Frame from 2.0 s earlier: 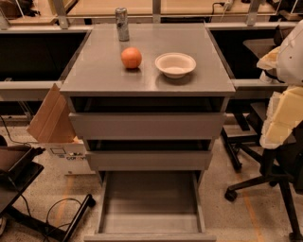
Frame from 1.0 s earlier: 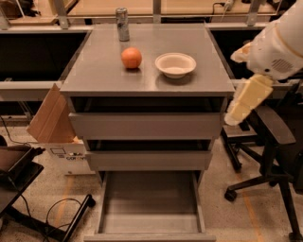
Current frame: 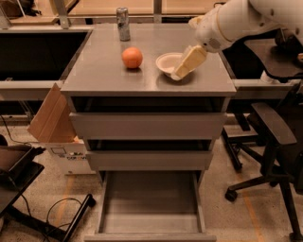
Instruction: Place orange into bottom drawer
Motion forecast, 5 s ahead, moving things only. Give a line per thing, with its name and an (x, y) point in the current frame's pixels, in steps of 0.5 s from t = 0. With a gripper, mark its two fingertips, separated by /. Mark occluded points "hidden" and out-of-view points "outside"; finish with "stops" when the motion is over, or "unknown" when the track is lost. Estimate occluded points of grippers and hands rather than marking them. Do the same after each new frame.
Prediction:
orange: (131, 58) (131, 58) (131, 58) (131, 58) (131, 58) (131, 58) (131, 58) (131, 55) (130, 52) (130, 44) (131, 26)
robot gripper: (175, 77)/(190, 22) (165, 67)/(182, 17) (151, 65)/(169, 20) (135, 65)/(154, 23) (122, 67)/(141, 28) (120, 67)/(136, 35) (124, 66)/(135, 44) (124, 63)/(134, 44) (124, 61)/(133, 43) (124, 55)/(133, 36) (125, 41)/(134, 17)

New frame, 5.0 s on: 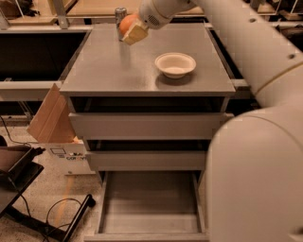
orange: (131, 26) (137, 14) (143, 23) (158, 86) (162, 123) (160, 146) (150, 171) (142, 188) (135, 204) (130, 216) (131, 218)
robot gripper: (125, 41)/(134, 17) (129, 33)/(140, 5) (131, 42)/(147, 6) (148, 101)/(161, 72) (153, 136)/(164, 111) (152, 157)/(163, 134) (141, 182)/(153, 161) (134, 198)/(146, 178) (127, 214)/(138, 195) (123, 225)/(133, 207) (125, 226)/(134, 210)

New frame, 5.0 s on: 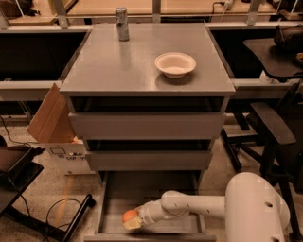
orange: (131, 218) (132, 213) (133, 208) (136, 205) (136, 205) (137, 205) (136, 206) (132, 219) (132, 225) (139, 223) (143, 220)
robot gripper: (125, 226)/(134, 210) (125, 221)/(134, 206) (126, 216)/(135, 201) (129, 212)/(138, 198) (130, 212)/(139, 198) (130, 212)/(140, 198) (130, 213)/(139, 198) (129, 218)/(140, 195) (129, 220)/(141, 194) (131, 226)/(144, 197) (140, 236)/(151, 202)

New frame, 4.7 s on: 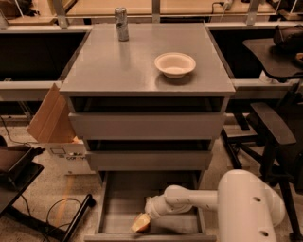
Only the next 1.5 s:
robot gripper: (133, 229)/(146, 199) (144, 239)/(154, 204) (152, 240)/(161, 202) (156, 240)/(165, 204)

